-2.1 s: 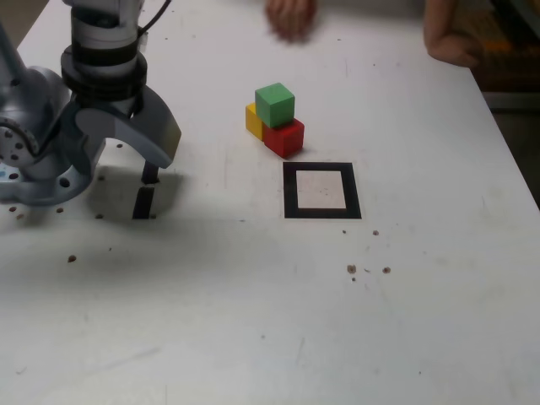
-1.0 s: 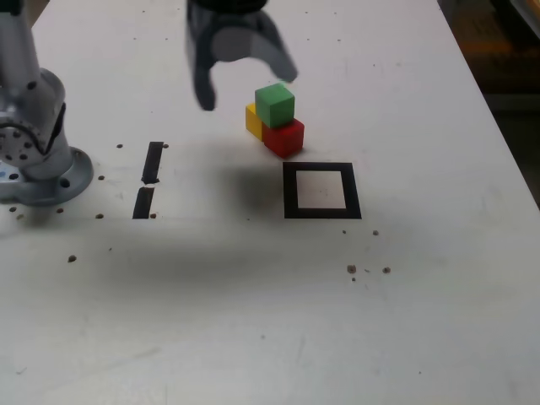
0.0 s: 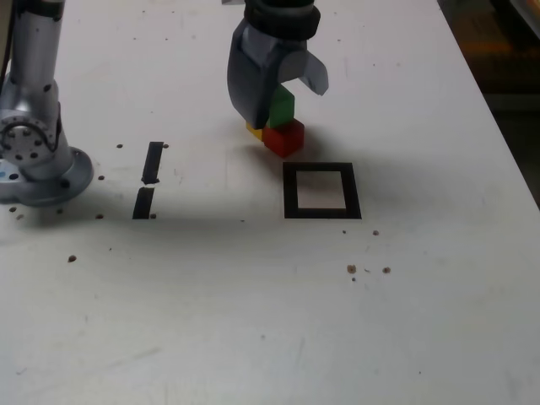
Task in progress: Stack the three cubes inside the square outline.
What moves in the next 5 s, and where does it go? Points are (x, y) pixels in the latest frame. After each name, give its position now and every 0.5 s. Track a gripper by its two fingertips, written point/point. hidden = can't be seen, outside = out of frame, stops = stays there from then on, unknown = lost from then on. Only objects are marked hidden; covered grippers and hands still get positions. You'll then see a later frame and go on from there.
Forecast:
green cube: (275, 105) (275, 106) (307, 111) (387, 124) (396, 147) (390, 159) stops
gripper: (300, 112)/(253, 120) (281, 124)/(260, 128) (282, 102)/(274, 104) (380, 147)/(371, 147) (391, 167)/(381, 166) (430, 177)/(369, 171) (396, 129)/(332, 141) (278, 126)/(225, 139) (295, 130)/(247, 144) (284, 142)/(255, 152) (280, 149)/(265, 155)

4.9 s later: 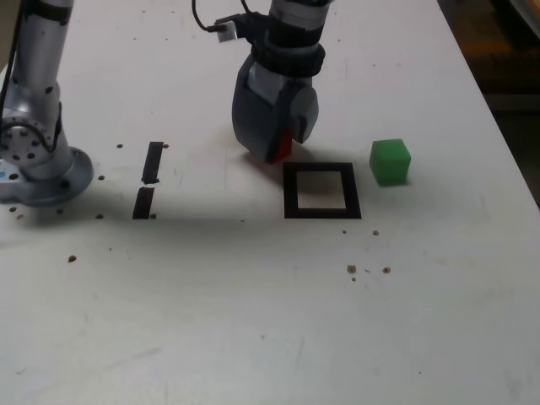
red cube: (275, 141) (298, 115) (335, 163) (327, 170) (320, 176) stops
yellow cube: hidden (253, 121) (253, 121) (253, 121) (253, 121) (253, 121) (253, 121) (254, 121) (258, 121) (269, 96) (292, 101)
gripper: (282, 149)/(263, 155) (295, 122)/(277, 125) (339, 178)/(319, 177) (331, 181)/(311, 180) (364, 190)/(299, 182) (338, 117)/(262, 107) (288, 107)/(225, 108) (276, 131)/(226, 130) (257, 127)/(240, 127) (266, 102)/(249, 101) (297, 100)/(277, 98)

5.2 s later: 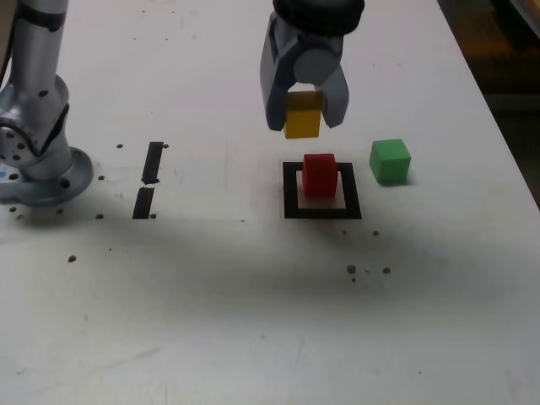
yellow cube: (303, 115) (313, 143) (317, 149) stops
gripper: (302, 121)/(283, 119) (311, 151)/(293, 148) (317, 156)/(298, 154) (329, 160)/(304, 158) (365, 156)/(292, 149) (411, 69)/(326, 74) (454, 82)/(372, 88) (443, 131)/(371, 130) (429, 166)/(366, 163) (411, 172)/(362, 169) (400, 180)/(374, 179)

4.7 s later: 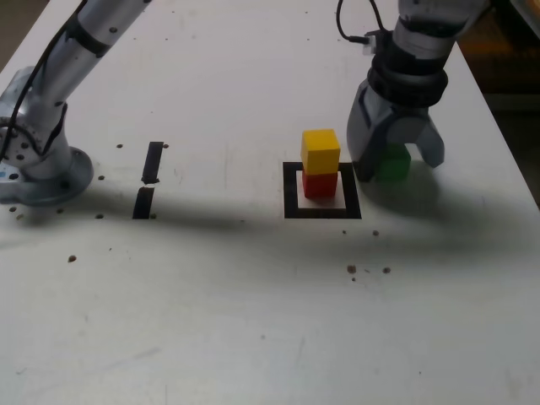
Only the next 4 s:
green cube: (390, 161) (387, 152) (374, 122) (332, 103) (314, 111) (321, 125) stops
gripper: (407, 175)/(368, 173) (393, 179)/(373, 178) (387, 124)/(369, 123) (323, 107)/(302, 104) (314, 132)/(294, 129) (322, 144)/(302, 141) (341, 150)/(304, 146) (377, 145)/(299, 136) (333, 83)/(243, 74)

